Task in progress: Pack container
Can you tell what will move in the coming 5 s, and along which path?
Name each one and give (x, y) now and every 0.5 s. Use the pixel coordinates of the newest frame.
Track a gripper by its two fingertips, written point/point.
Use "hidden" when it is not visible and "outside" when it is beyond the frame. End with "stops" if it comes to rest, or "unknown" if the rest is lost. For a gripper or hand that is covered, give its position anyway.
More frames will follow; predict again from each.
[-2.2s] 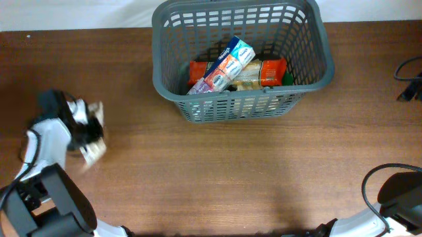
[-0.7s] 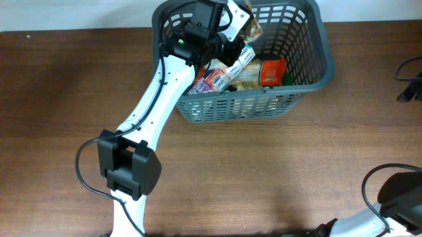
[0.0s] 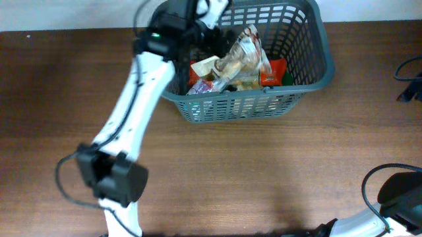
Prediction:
beige and brown snack bag: (239, 61) (243, 80) stops
robot's left gripper: (206, 17)/(235, 35) (97, 25)/(152, 49) (90, 115)/(141, 135) (66, 199)/(121, 215) (70, 235)/outside (81, 223)/outside (105, 149)/(150, 166) (113, 143)/(156, 159) (104, 138)/(151, 152) (101, 135)/(144, 141) (111, 138)/(150, 143)

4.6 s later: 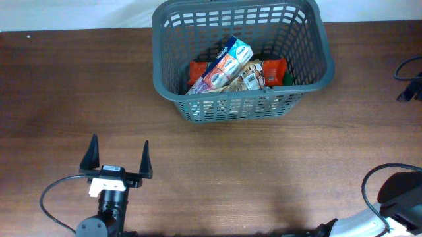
robot's left gripper: (103, 135)/(145, 141) (114, 139)/(151, 145) (118, 144)/(154, 150) stops
robot's right gripper: (400, 100)/outside (400, 100)/outside (400, 100)/outside (400, 100)/outside (400, 100)/outside (421, 78)/outside (391, 50)/outside (348, 87)/(399, 87) (335, 139)/(383, 133) (326, 145)/(371, 139) (313, 140)/(353, 134)

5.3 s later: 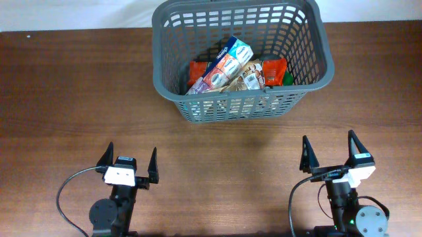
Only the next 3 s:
robot's right gripper: (307, 137)/(345, 131) (303, 138)/(339, 133) (299, 139)/(334, 135) (295, 144)/(329, 140) stops

